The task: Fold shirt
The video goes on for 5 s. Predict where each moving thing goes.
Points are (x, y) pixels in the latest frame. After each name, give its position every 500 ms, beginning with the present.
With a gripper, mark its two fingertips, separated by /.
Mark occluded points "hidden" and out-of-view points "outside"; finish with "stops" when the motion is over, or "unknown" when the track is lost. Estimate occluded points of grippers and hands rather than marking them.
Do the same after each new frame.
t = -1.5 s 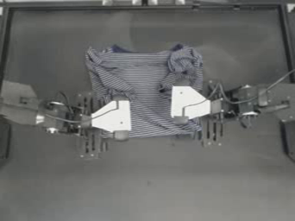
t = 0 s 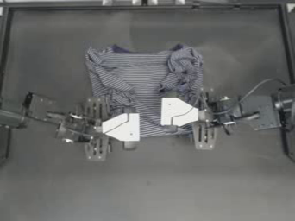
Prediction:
navy and white striped shirt: (146, 93) (146, 93) (147, 94) (148, 98) (150, 109) (150, 126) (149, 137) (150, 129) (150, 125) (151, 122) (151, 120)
robot's left gripper: (113, 116)/(113, 146) (111, 117)/(111, 141) (110, 128)/(110, 129) (109, 132)/(109, 133) (104, 146)/(104, 147) (97, 163)/(97, 165) (98, 176)/(98, 177) (101, 149)/(101, 150) (104, 119)/(104, 120) (103, 106)/(103, 107) (102, 106)/(103, 107)
robot's right gripper: (187, 138)/(188, 109) (188, 135)/(190, 107) (190, 123)/(191, 122) (191, 129)/(191, 127) (193, 144)/(193, 141) (198, 158)/(198, 156) (201, 166)/(202, 164) (200, 145)/(201, 143) (205, 118)/(206, 116) (202, 107)/(203, 105) (202, 103)/(203, 102)

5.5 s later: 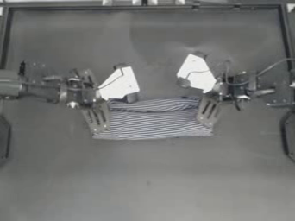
robot's left gripper: (101, 97)/(107, 110) (102, 87)/(114, 112) (107, 76)/(120, 102) (115, 72)/(128, 99) (124, 77)/(135, 106) (129, 82)/(138, 111) (131, 86)/(140, 115) (132, 87)/(140, 116) (132, 88)/(140, 116) stops
robot's right gripper: (199, 102)/(202, 98) (191, 108)/(206, 86) (189, 101)/(205, 80) (189, 91)/(209, 76) (206, 101)/(227, 96) (209, 105)/(233, 104) (202, 109)/(225, 111) (195, 114)/(217, 116) (195, 111)/(217, 113) (191, 112)/(211, 115) (189, 113)/(209, 116)

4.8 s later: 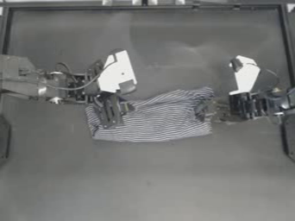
navy and white striped shirt: (151, 117) (151, 116) (151, 116) (157, 113) (158, 113) (163, 109) (164, 108) (166, 107) stops
robot's left gripper: (131, 90)/(139, 117) (131, 90)/(139, 117) (131, 95)/(139, 122) (148, 106)/(152, 133) (158, 109)/(161, 133) (161, 107)/(164, 129) (170, 106)/(173, 129) (177, 105)/(180, 127) (170, 98)/(174, 122) (155, 93)/(159, 118) (144, 102)/(147, 126)
robot's right gripper: (189, 112)/(209, 115) (193, 114)/(203, 115) (196, 114)/(198, 114) (204, 109)/(206, 109) (202, 109)/(203, 108) (205, 104)/(207, 104) (203, 102)/(205, 102) (198, 101)/(200, 101) (199, 101)/(201, 100) stops

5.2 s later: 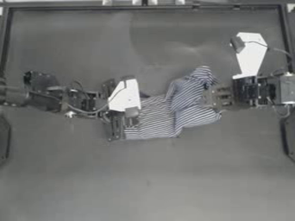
navy and white striped shirt: (167, 107) (165, 108) (163, 109) (162, 109) (161, 110) (157, 113) (154, 116) (153, 117) stops
robot's left gripper: (139, 106)/(142, 130) (145, 109)/(147, 132) (154, 106)/(156, 129) (147, 93)/(151, 118) (129, 85)/(133, 111) (106, 87)/(111, 112) (96, 89)/(102, 114) (89, 90)/(95, 115) (85, 92)/(90, 117) (83, 90)/(89, 115) (97, 79)/(104, 106)
robot's right gripper: (201, 100)/(203, 100) (197, 94)/(199, 94) (188, 98)/(190, 98) (187, 103)/(189, 102) (179, 105)/(181, 105) (164, 108)/(166, 107) (148, 112)/(151, 112) (138, 115)/(151, 110) (117, 111)/(147, 100) (115, 105)/(147, 91) (143, 102)/(172, 89)

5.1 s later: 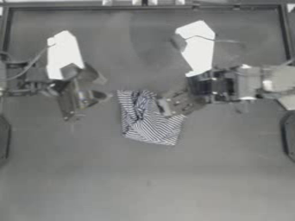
robot's left gripper: (101, 77)/(109, 105) (138, 81)/(144, 111) (157, 88)/(161, 118) (149, 94)/(152, 122) (136, 96)/(139, 123) (133, 94)/(137, 121) (133, 94)/(137, 119) (135, 95)/(138, 120) (136, 95)/(139, 120) (137, 101)/(140, 126) (136, 111)/(139, 136)
robot's right gripper: (148, 102)/(175, 90) (173, 105)/(197, 92) (179, 108)/(202, 95) (179, 108)/(201, 94) (166, 110)/(186, 94) (158, 121)/(175, 100) (153, 129)/(169, 107) (155, 132)/(170, 110) (157, 133)/(172, 112) (159, 134)/(173, 113) (162, 144)/(175, 120)

